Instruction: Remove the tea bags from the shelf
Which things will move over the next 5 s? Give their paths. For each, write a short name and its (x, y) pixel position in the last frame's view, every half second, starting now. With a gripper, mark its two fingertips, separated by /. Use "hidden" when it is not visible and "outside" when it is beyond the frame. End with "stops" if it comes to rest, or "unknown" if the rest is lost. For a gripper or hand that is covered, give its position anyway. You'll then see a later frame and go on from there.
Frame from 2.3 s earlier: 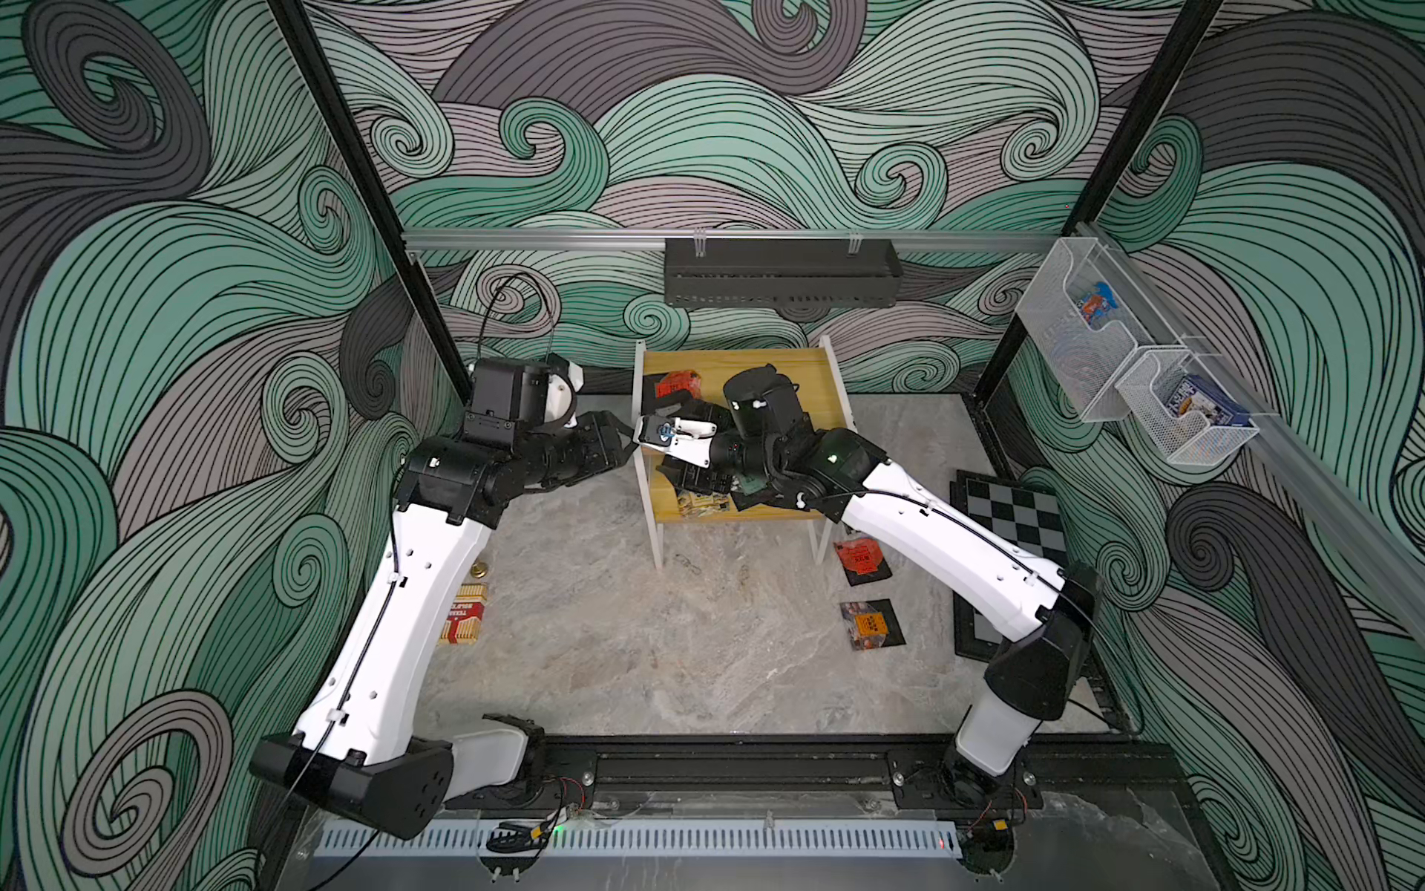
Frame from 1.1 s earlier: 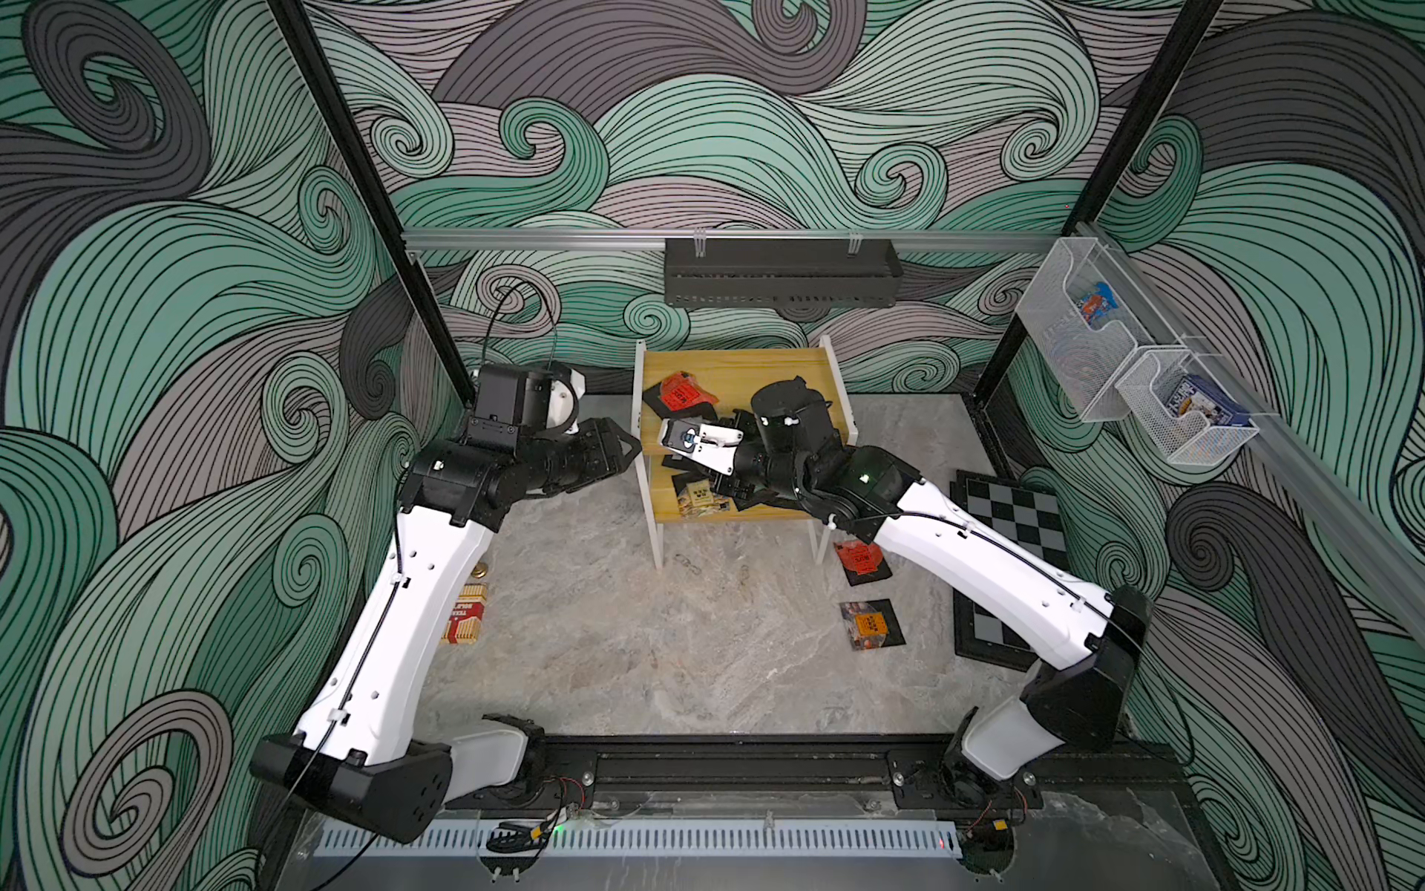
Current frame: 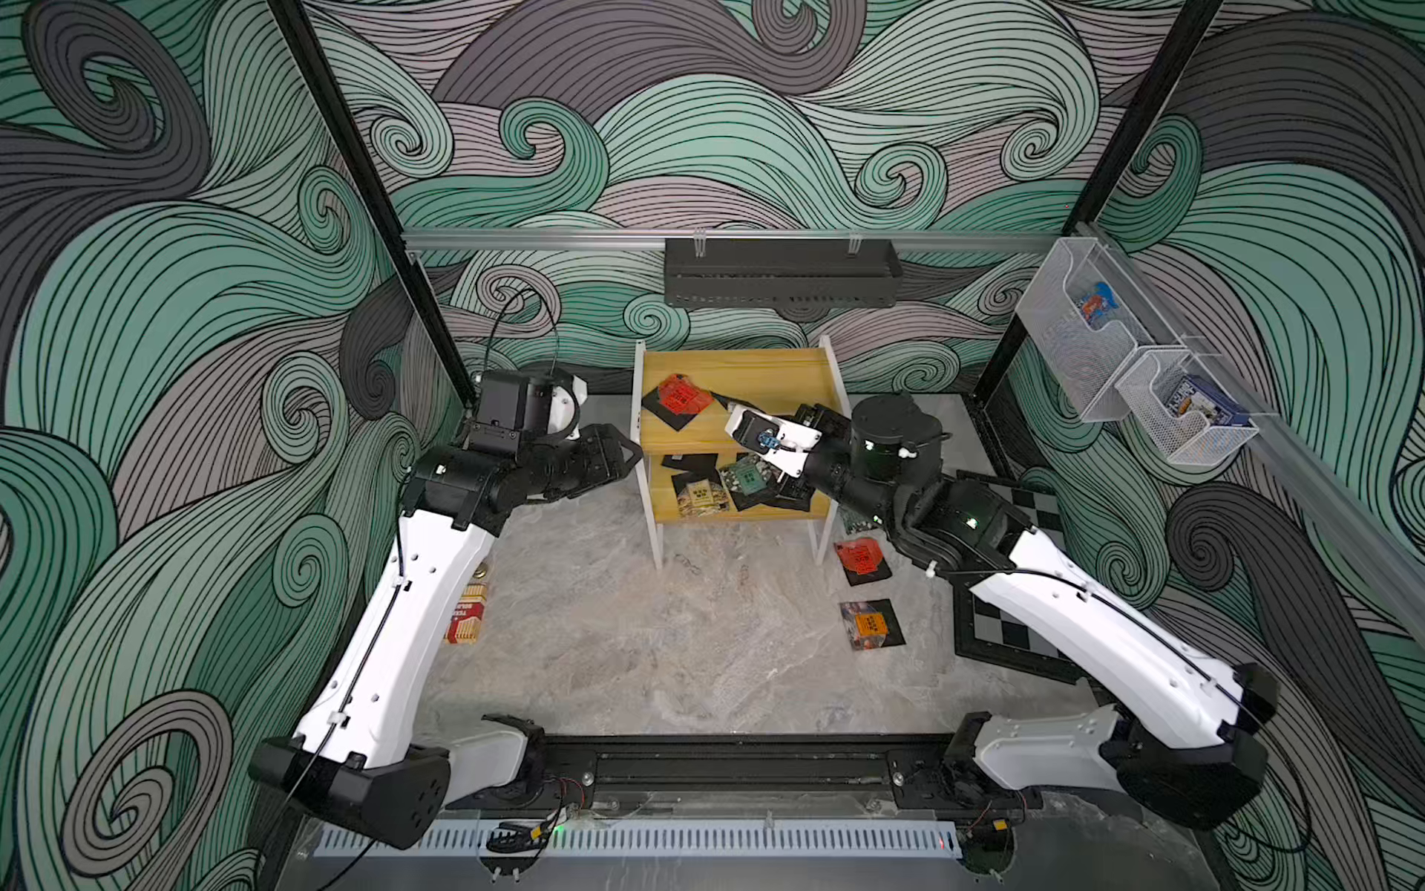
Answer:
black tea bag with white label: (739, 408) (768, 439) (789, 506) (802, 550) hidden hidden hidden hidden hidden (802, 619) (802, 619)
left gripper: (644, 450)/(637, 463) (646, 466)/(639, 479) (644, 495)/(637, 509) (644, 506)/(637, 518) (643, 508)/(636, 522) (641, 510)/(635, 523) (641, 510)/(635, 523) (639, 510)/(635, 523) (639, 494)/(633, 507) (639, 477)/(632, 490) (658, 413)/(652, 428)
right gripper: (750, 414)/(748, 421) (779, 446)/(777, 452) (800, 512)/(797, 519) (810, 573)/(808, 580) (809, 615)/(805, 621) (802, 626)/(797, 633) (797, 628)/(793, 635) (799, 624)/(788, 642) (775, 610)/(777, 631) (748, 595)/(766, 619) (757, 574)/(782, 603)

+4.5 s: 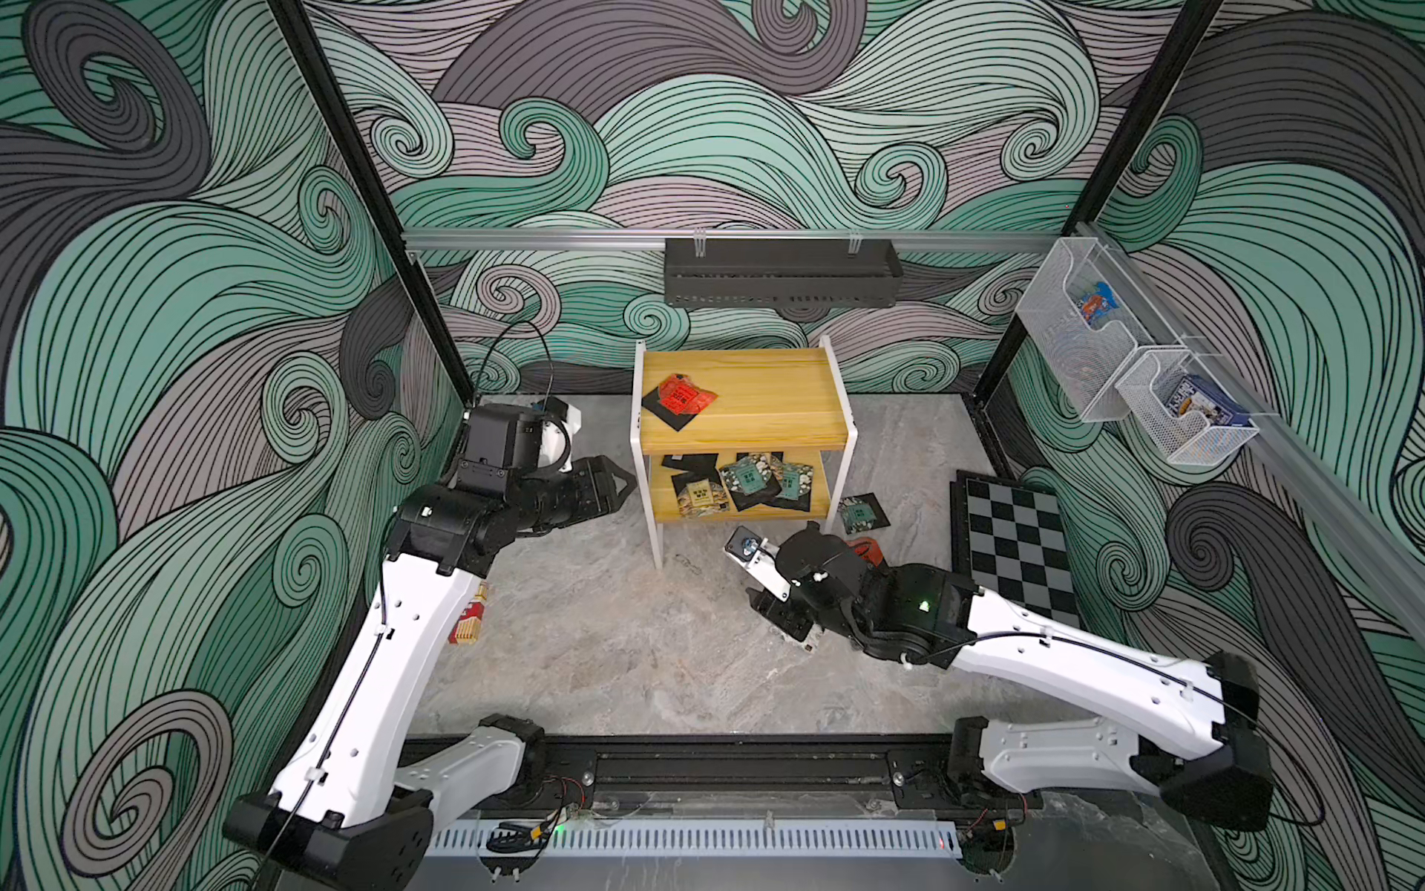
black tea bag with red label: (679, 401) (679, 401) (679, 401) hidden hidden hidden hidden hidden hidden (717, 457) (704, 544)
left gripper: (639, 477)/(632, 490) (658, 413)/(652, 428) (696, 385)/(691, 406) (721, 388)/(713, 412) (718, 394)/(709, 418) (711, 399)/(699, 422) (695, 406)/(685, 423) (686, 412)/(679, 421) (686, 414)/(681, 421) (708, 468)/(704, 474) (695, 553)/(690, 559)
right gripper: (748, 595)/(766, 619) (757, 574)/(782, 603) (772, 567)/(795, 597) (782, 572)/(802, 601) (788, 568)/(809, 598) (794, 564)/(816, 595) (799, 563)/(819, 594) (804, 561)/(824, 593) (806, 559)/(826, 590) (833, 537)/(846, 575) (842, 537)/(859, 573)

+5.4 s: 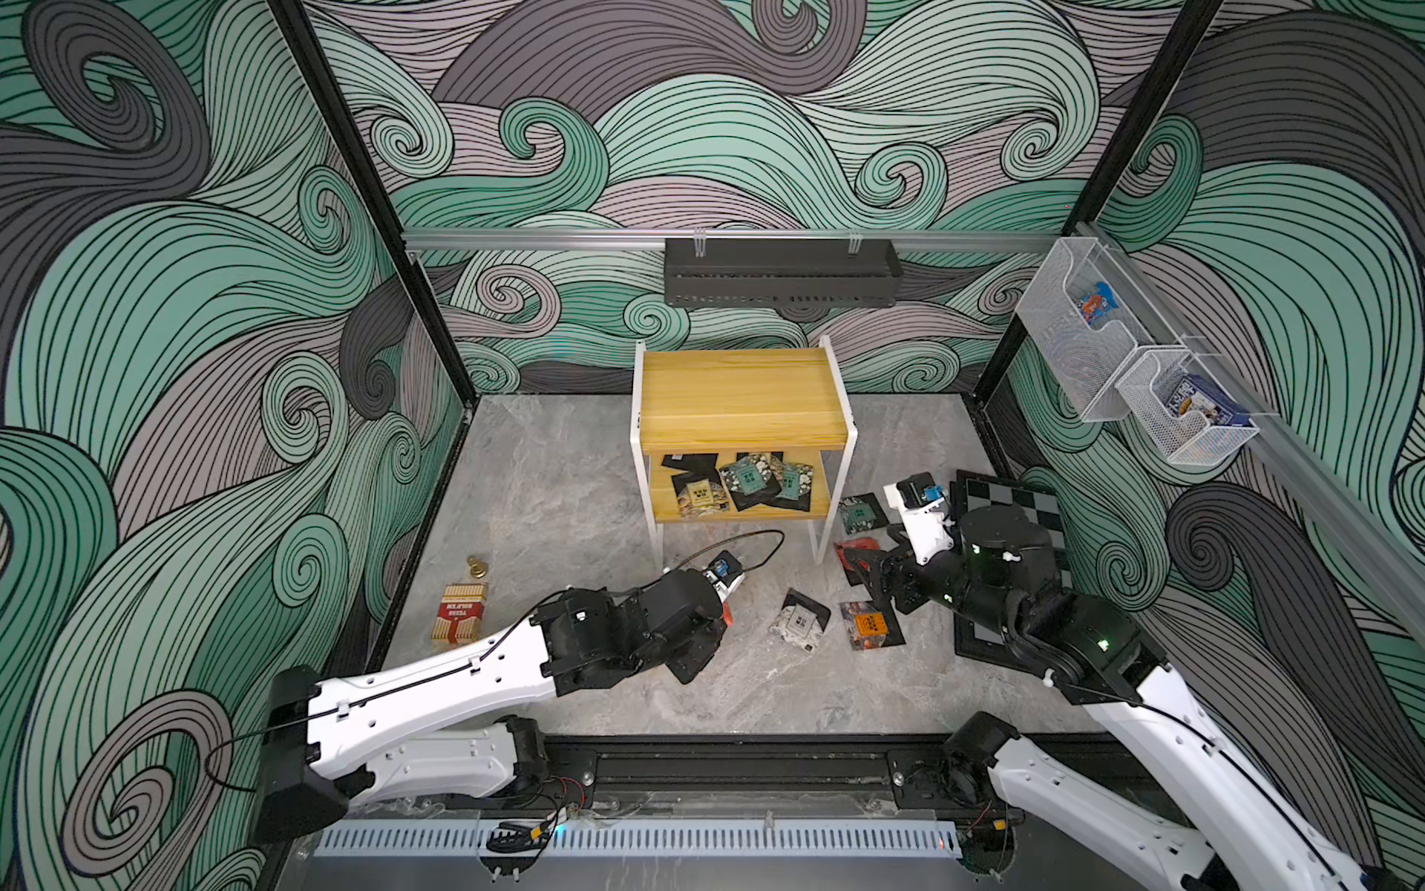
black tea bag with red label: (715, 617) (740, 635) hidden hidden (735, 637) stops
left gripper: (706, 626)/(701, 633) (729, 642)/(725, 648) (729, 644)/(724, 650) (730, 638)/(722, 654) (728, 635)/(718, 657) (696, 606)/(685, 636) (655, 571)/(644, 609) (646, 556)/(635, 588) (642, 552)/(631, 581) (637, 549)/(626, 575) (634, 549)/(623, 572)
right gripper: (848, 552)/(866, 588) (852, 562)/(872, 596) (856, 565)/(875, 599) (857, 564)/(875, 597) (854, 562)/(871, 595) (836, 559)/(859, 592) (815, 557)/(844, 589) (784, 580)/(815, 607) (746, 569)/(774, 592) (708, 552)/(732, 570) (687, 533)/(707, 549)

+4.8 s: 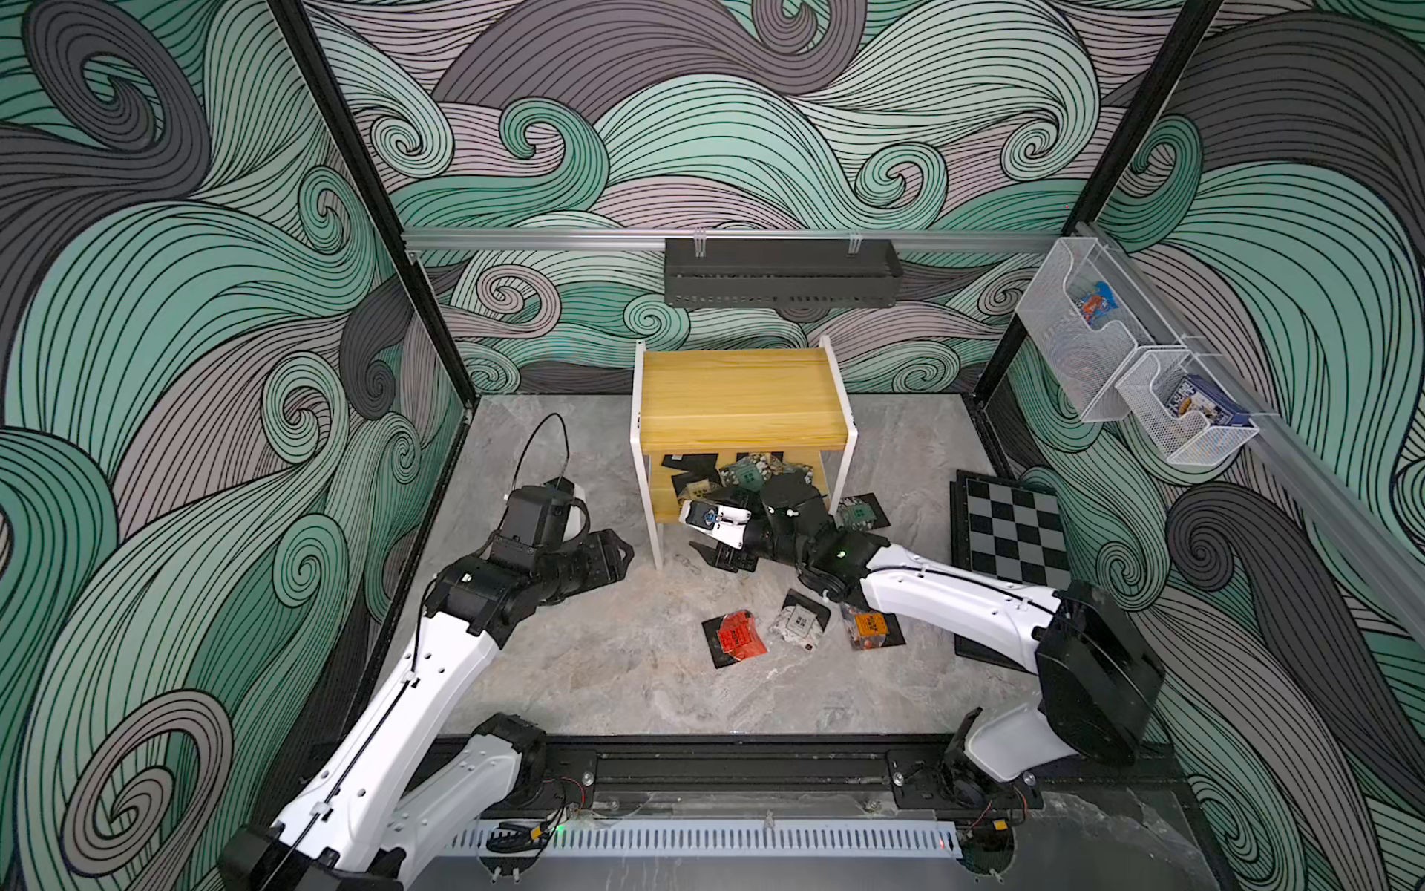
black tea bag with yellow label: (699, 492) (699, 492) (697, 495) (701, 501) (708, 516) (700, 564) (684, 612) (669, 636) stops
left gripper: (635, 548)/(623, 572) (632, 550)/(621, 572) (630, 550)/(621, 572) (630, 550)/(621, 572) (630, 548)/(619, 570) (622, 548)/(614, 571) (606, 554)/(600, 578) (596, 561)/(592, 585) (595, 565)/(590, 589) (597, 563)/(594, 586) (604, 556)/(601, 577)
right gripper: (688, 544)/(710, 559) (690, 517)/(706, 532) (699, 510)/(704, 517) (706, 517)/(710, 523) (714, 531)/(719, 538) (709, 578)/(714, 584) (693, 622)/(695, 628) (678, 645)/(680, 651) (668, 647)/(672, 662) (668, 643)/(673, 666) (675, 638)/(684, 665)

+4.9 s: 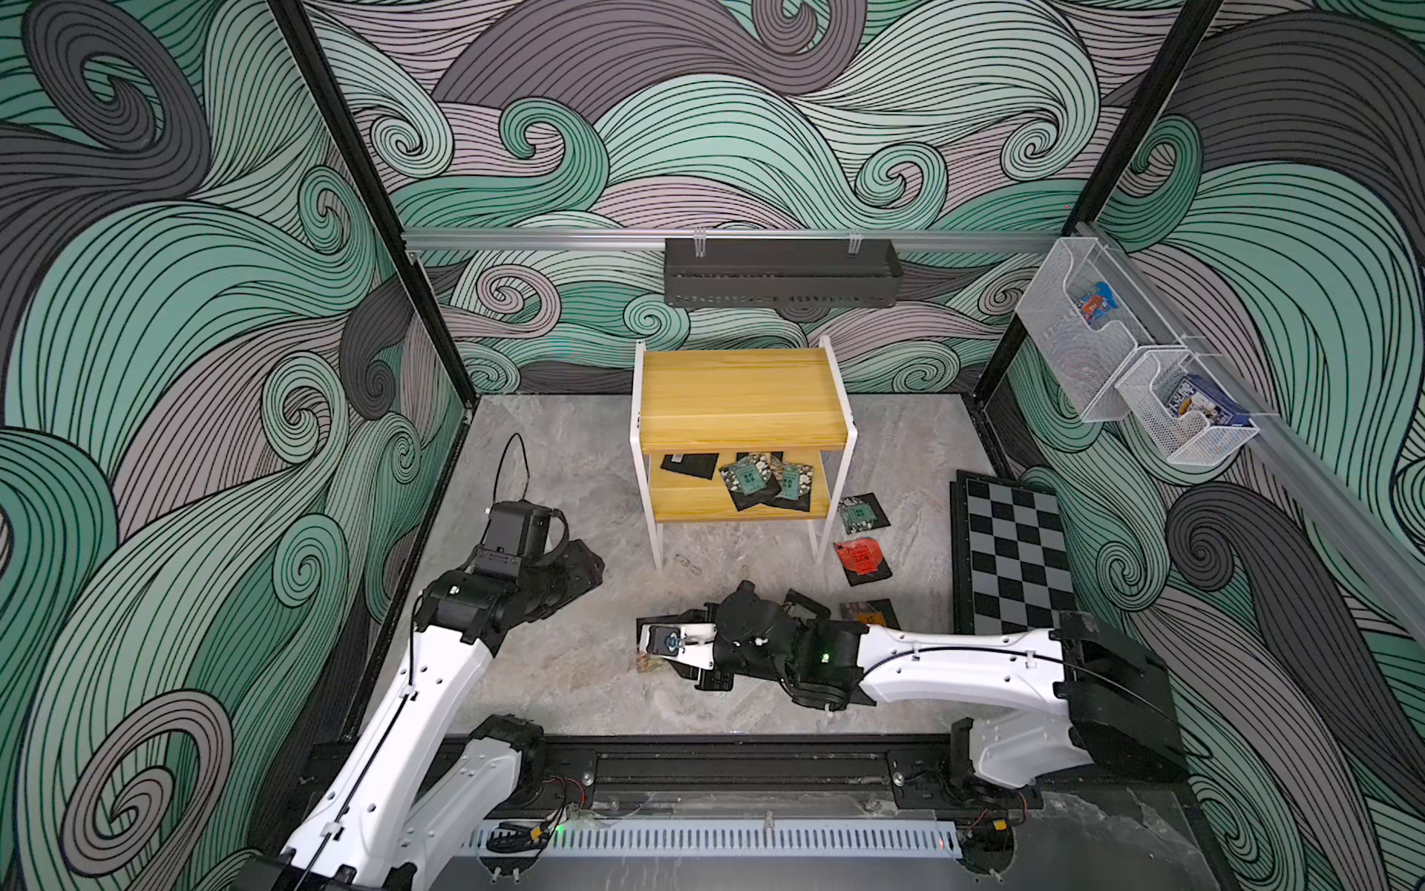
left gripper: (601, 559)/(599, 581) (617, 541)/(610, 561) (626, 530)/(617, 548) (635, 503)/(623, 521) (646, 466)/(636, 484) (661, 459)/(655, 471) (673, 459)/(669, 466) (665, 461)/(663, 466) (652, 465)/(649, 470) stops
right gripper: (670, 639)/(677, 666) (695, 630)/(715, 659) (728, 613)/(753, 639) (757, 595)/(784, 624) (781, 595)/(804, 624) stops

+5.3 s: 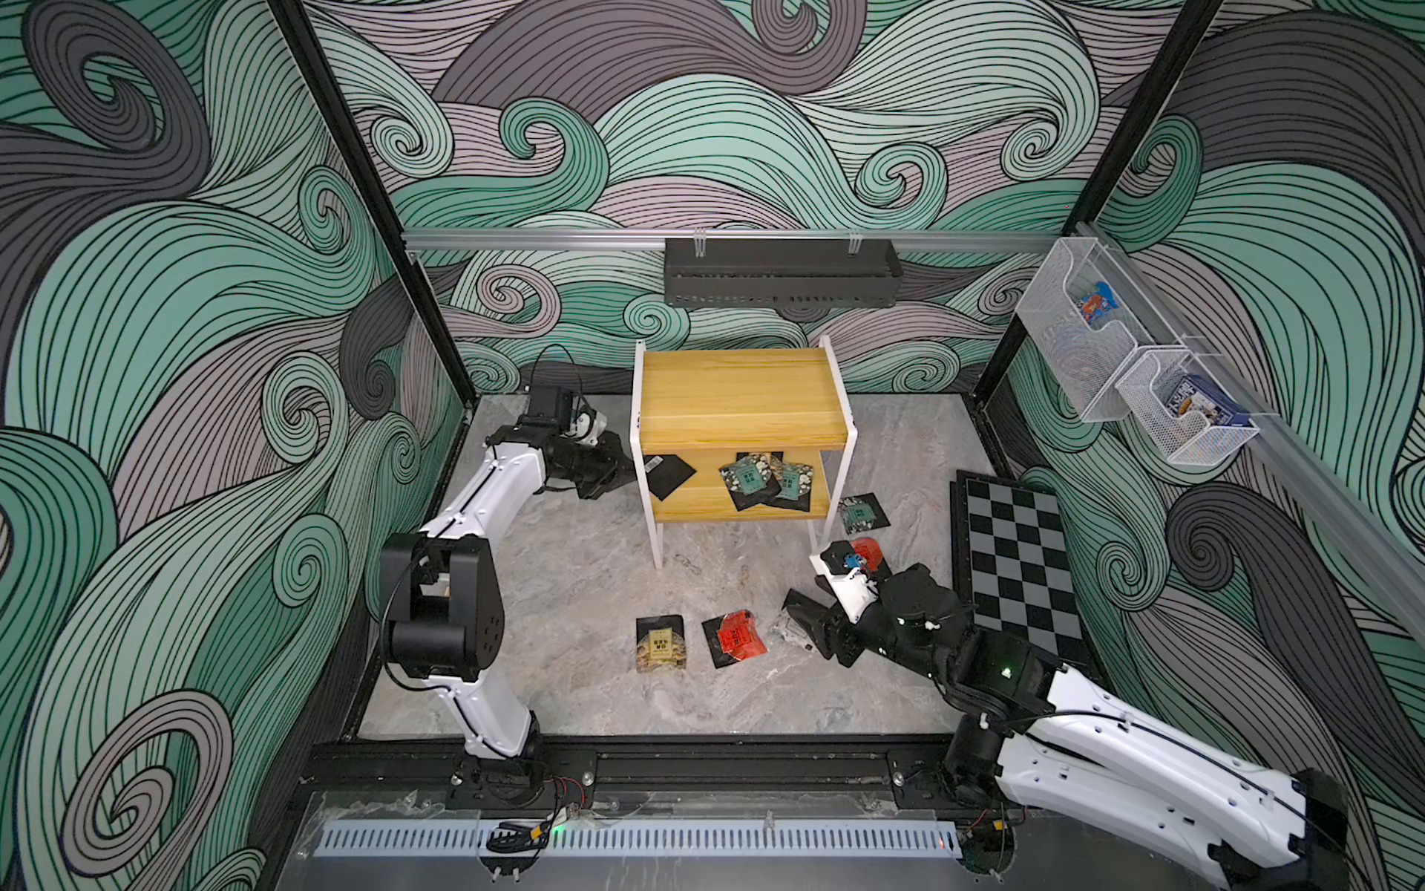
black tea bag with green label: (666, 472) (657, 472) (601, 470) (565, 542) (562, 604) (572, 627) (566, 635) stops
left gripper: (646, 468)/(644, 472) (637, 461)/(635, 468) (592, 457)/(590, 464) (561, 529)/(558, 532) (561, 590)/(557, 591) (574, 613)/(570, 613) (575, 617)/(568, 617) (589, 615)/(577, 615) (605, 612)/(576, 614) (599, 598)/(566, 603) (601, 577)/(568, 588)
right gripper: (784, 601)/(806, 626) (784, 601)/(806, 626) (784, 601)/(806, 626) (784, 601)/(806, 626) (787, 600)/(808, 626) (790, 597)/(811, 626) (790, 595)/(813, 624) (790, 595)/(813, 624) (790, 595)/(813, 624) (791, 593)/(814, 622) (802, 572)/(826, 604)

